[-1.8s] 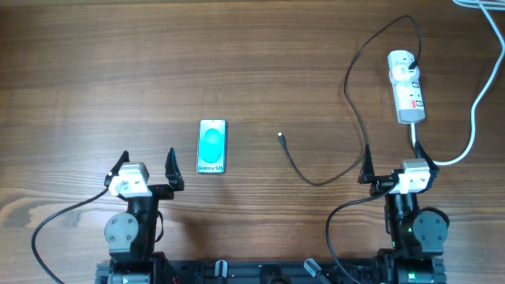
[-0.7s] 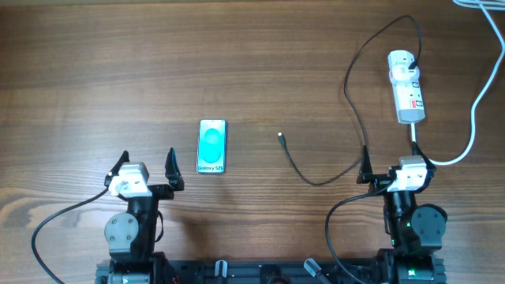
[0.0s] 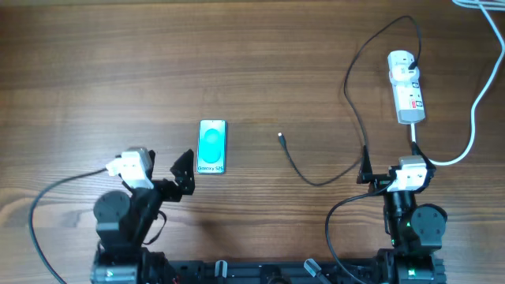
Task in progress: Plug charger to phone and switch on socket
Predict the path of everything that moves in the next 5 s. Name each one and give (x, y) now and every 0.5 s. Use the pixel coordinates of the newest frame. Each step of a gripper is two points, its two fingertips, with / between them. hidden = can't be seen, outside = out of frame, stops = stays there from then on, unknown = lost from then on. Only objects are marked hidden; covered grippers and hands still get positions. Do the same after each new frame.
robot's left gripper: (155, 152)/(190, 152) (138, 112)/(180, 104) (180, 126)/(218, 122) (189, 147)/(224, 145) (196, 145)/(231, 141) (192, 141)/(227, 141) (195, 144)/(230, 145) (197, 144)/(232, 145) (196, 144)/(231, 146) (196, 144)/(231, 146) (200, 144)/(226, 144)

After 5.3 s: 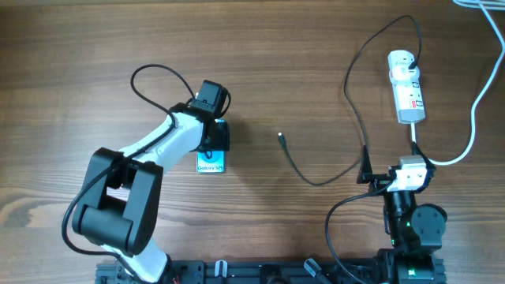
Galaxy phone with blue screen: (211, 147) (216, 148) (221, 149) (222, 150) (222, 151) (222, 152) (222, 153) (226, 152) (237, 150) (248, 148) (254, 141)
robot's left gripper: (202, 144)/(223, 144) (215, 145)/(237, 142) (212, 140)/(234, 137) (212, 149)/(233, 146) (212, 149)/(233, 146) (211, 149)/(235, 147) (210, 149)/(234, 147) (207, 149)/(236, 149) (211, 152)/(233, 152) (221, 142)/(244, 142) (247, 134)/(264, 120)
robot's right gripper: (365, 147)/(411, 143) (365, 147)/(411, 143) (365, 147)/(411, 143) (365, 147)/(410, 143) (365, 147)/(410, 143) (365, 147)/(410, 143) (365, 147)/(410, 143) (365, 147)/(411, 143) (365, 147)/(410, 143) (365, 147)/(410, 143) (359, 144)/(384, 148)

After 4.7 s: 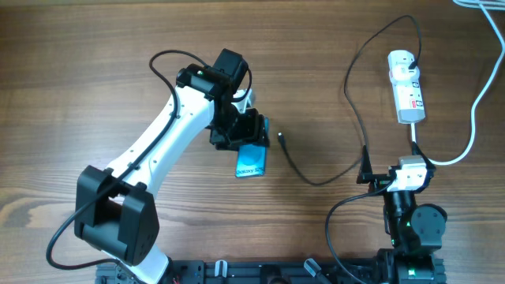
Galaxy phone with blue screen: (252, 147) (255, 138) (257, 129) (257, 122) (256, 119) (255, 116) (256, 124) (252, 131) (235, 131) (229, 130) (227, 130)
robot's left gripper: (244, 148)/(266, 145) (244, 130)/(259, 112) (254, 132)/(266, 111) (253, 127)/(265, 108) (249, 121)/(262, 102) (247, 119)/(260, 101) (244, 121)/(259, 100) (233, 137)/(258, 108) (182, 139)/(202, 113) (211, 150)/(212, 115) (225, 139)/(227, 120)
robot's right gripper: (365, 147)/(411, 143) (335, 158)/(336, 169) (320, 175)/(330, 177) (318, 164)/(335, 157) (233, 130)/(263, 122) (249, 121)/(255, 120) (255, 122)/(255, 122) (256, 139)/(256, 140) (238, 132)/(238, 133) (237, 135)/(237, 136) (233, 135)/(233, 136)

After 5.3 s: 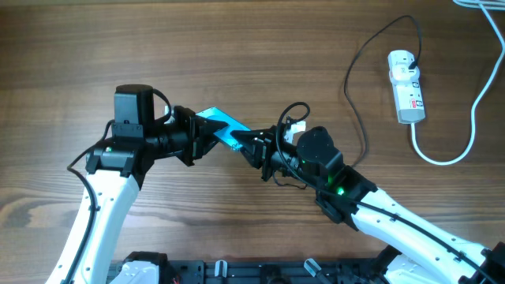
Galaxy phone with blue screen: (225, 129) (220, 123) (216, 129) (215, 138) (215, 139) (215, 139) (218, 133) (230, 117) (235, 116) stops
black charger cable plug: hidden hidden hidden hidden hidden hidden hidden (256, 188) (254, 173) (252, 163) (251, 163)
robot's left gripper: (226, 132)/(227, 125) (226, 123)/(226, 122) (215, 133)/(216, 132) (215, 138)/(216, 137) (215, 138)/(216, 137) (215, 138)/(216, 138) (216, 138)/(216, 138) (230, 112)/(230, 112) (238, 116)/(239, 116) stops
robot's right gripper: (232, 134)/(232, 135) (236, 121)/(234, 136) (249, 146)/(279, 152) (274, 145)/(293, 141) (283, 146)/(291, 144) (283, 166)/(298, 165) (295, 169)/(295, 168) (269, 204)/(269, 203) (260, 180)/(260, 179) stops

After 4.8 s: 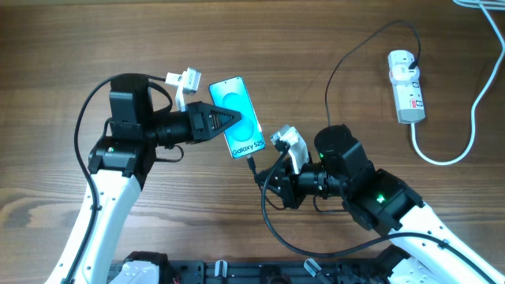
Galaxy phone with blue screen: (237, 118) (235, 118) (235, 117) (233, 115) (210, 113) (185, 111) (181, 111) (179, 110) (187, 109) (212, 113) (222, 108)
black charger cable plug: (251, 163) (250, 164) (250, 162) (246, 165) hidden hidden hidden hidden hidden (254, 178) (243, 148)
robot's left gripper: (239, 117)/(239, 116) (238, 118)/(238, 118) (238, 116)/(238, 116) (237, 116)/(237, 116) (187, 107)/(187, 107) (187, 110)/(187, 110) (185, 109)/(185, 109) (179, 110)/(179, 110) (162, 116)/(162, 116) (213, 112)/(213, 112) (224, 108)/(224, 108)
robot's right gripper: (257, 178)/(257, 178) (257, 179)/(257, 178) (257, 177)/(257, 177) (257, 175)/(257, 175) (250, 175)/(262, 164) (255, 175)/(255, 174) (261, 190)/(278, 177) (257, 169)/(266, 163) (254, 160)/(254, 159) (262, 190)/(263, 190) (249, 168)/(249, 167)

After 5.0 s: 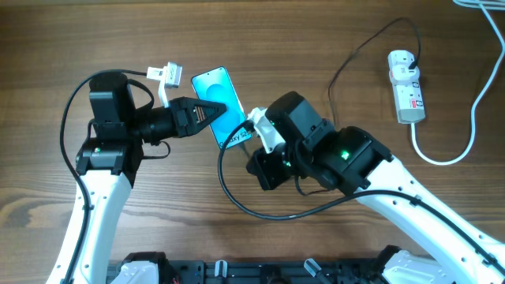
Galaxy phone with blue screen: (222, 108) (170, 98) (154, 98) (139, 105) (130, 109) (138, 107) (162, 98) (192, 87) (193, 90) stops
black charger cable plug: (243, 148) hidden hidden hidden hidden hidden (225, 175) (215, 154) (216, 140) (215, 141) (221, 140)
robot's left gripper: (224, 108)/(224, 108) (174, 98)/(174, 98) (134, 105)/(134, 105) (127, 111)/(127, 111) (134, 109)/(134, 109) (134, 109)/(134, 109) (201, 108)/(201, 108) (197, 88)/(197, 88) (198, 91)/(198, 91) stops
robot's right gripper: (249, 168)/(249, 167) (231, 145)/(251, 132) (240, 144)/(249, 137) (235, 149)/(235, 148) (248, 170)/(248, 170) (242, 172)/(242, 172) (230, 205)/(230, 204) (226, 147)/(226, 146) (218, 146)/(218, 146) (216, 145)/(216, 145) (222, 146)/(222, 146)

